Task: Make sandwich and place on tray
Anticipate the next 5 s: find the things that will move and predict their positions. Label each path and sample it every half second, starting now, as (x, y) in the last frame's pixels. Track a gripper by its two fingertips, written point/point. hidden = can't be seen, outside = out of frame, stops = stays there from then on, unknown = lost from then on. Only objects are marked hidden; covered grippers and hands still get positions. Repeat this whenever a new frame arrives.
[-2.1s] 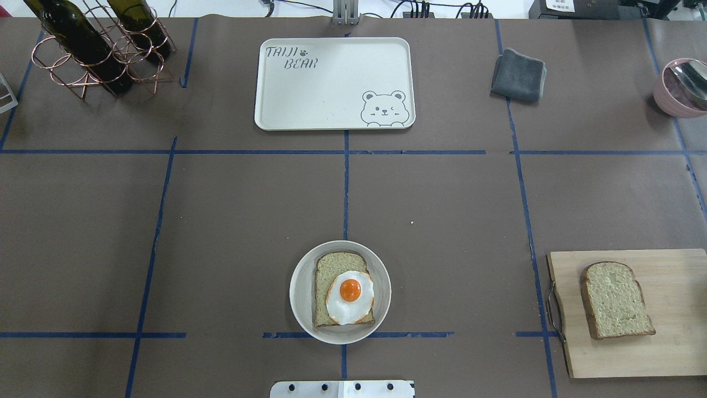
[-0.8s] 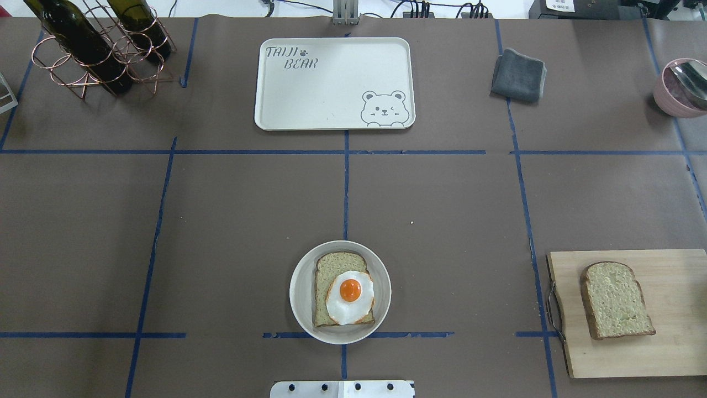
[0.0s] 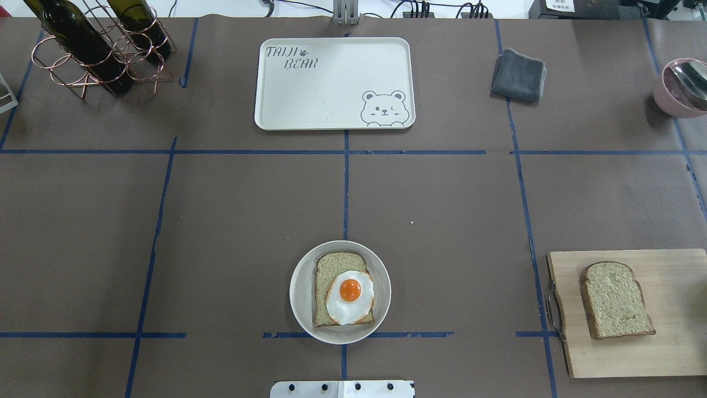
plain bread slice: (616, 301) (616, 301) (616, 301) (616, 301) (616, 301) (616, 301) (616, 301) (612, 302) (607, 303) (598, 305) (553, 286)
robot's right gripper: (696, 221)/outside (662, 249)/(695, 249) (645, 268)/(673, 266) (634, 284)/(657, 280) (631, 291)/(652, 288) (630, 291)/(645, 288) (627, 291)/(641, 289) (626, 293)/(638, 291) (629, 293)/(630, 292) (620, 290)/(621, 290) (579, 276)/(579, 275)

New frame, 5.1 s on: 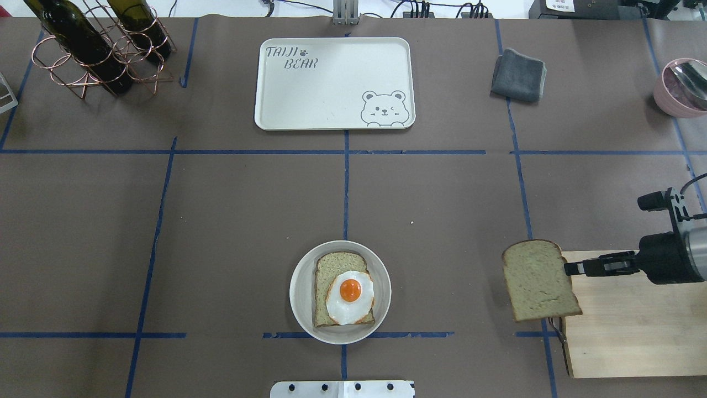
plain bread slice: (540, 281) (424, 252) (334, 271) (326, 289) (336, 292) (340, 292) stops
robot's right gripper: (559, 267)/(560, 267) (446, 235)/(447, 235) (347, 266)/(348, 266) (347, 280)/(348, 280) (357, 284)/(358, 284) (363, 285)/(365, 285) (357, 286)/(377, 285) (379, 253)/(419, 251) (457, 204)/(497, 196) (612, 181)/(647, 164) outside

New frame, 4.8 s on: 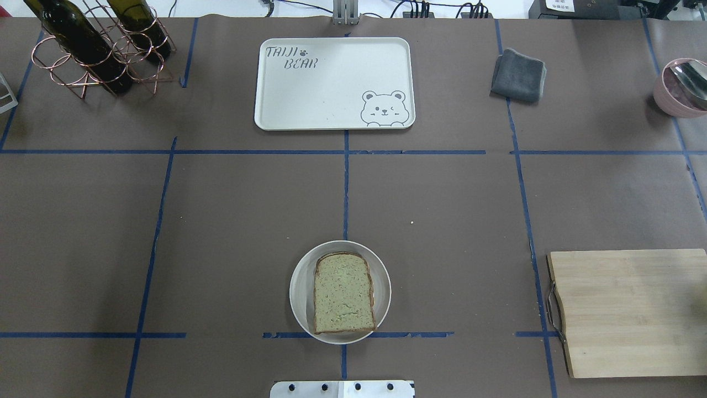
plain bread slice: (344, 293) (344, 293) (344, 293) (344, 293) (344, 293) (344, 293) (344, 293) (344, 293) (345, 292) (343, 290) (335, 262)
round white plate: (340, 292) (340, 292) (340, 292) (340, 292) (340, 292) (340, 292) (340, 292) (341, 292) (344, 291) (349, 289) (341, 262)
bread slice with egg topping: (342, 290) (342, 290) (342, 290) (342, 290) (342, 290) (342, 290) (342, 290) (344, 290) (347, 289) (350, 286) (342, 259)
fried egg: hidden hidden hidden hidden hidden hidden hidden hidden hidden (357, 291) (348, 263)
robot's left gripper: outside outside/(12, 174) (123, 203)/(153, 205) (212, 254)/(245, 251) (248, 265)/(274, 262) (275, 278)/(300, 275) (286, 286)/(303, 284) (289, 289)/(303, 288) (297, 290)/(302, 289) (301, 290)/(302, 289) (298, 274)/(300, 273)
robot's right gripper: (706, 191)/outside outside stops

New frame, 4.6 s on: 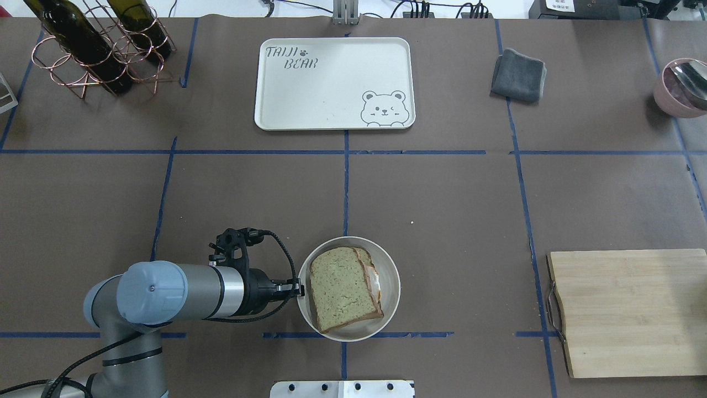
plain bread slice: (342, 290) (333, 258) (329, 216) (334, 157) (339, 89) (336, 69) (334, 68) (332, 74) stops
round white plate: (349, 289) (339, 257) (334, 217) (339, 158) (343, 92) (339, 72) (338, 70) (336, 76) stops
bread slice with egg topping: (350, 285) (340, 254) (335, 214) (339, 156) (343, 93) (340, 73) (339, 71) (337, 76) stops
fried egg: (357, 291) (347, 259) (342, 218) (347, 160) hidden hidden hidden (344, 80) stops
robot's left gripper: (302, 290)/(303, 289) (297, 268)/(298, 268) (283, 210)/(284, 209) (295, 138)/(296, 138) (299, 89)/(301, 89) (295, 75)/(297, 75) (296, 73)/(303, 71) (286, 69)/(318, 62) (251, 91)/(289, 84) (151, 125)/(192, 126) outside/(43, 145)

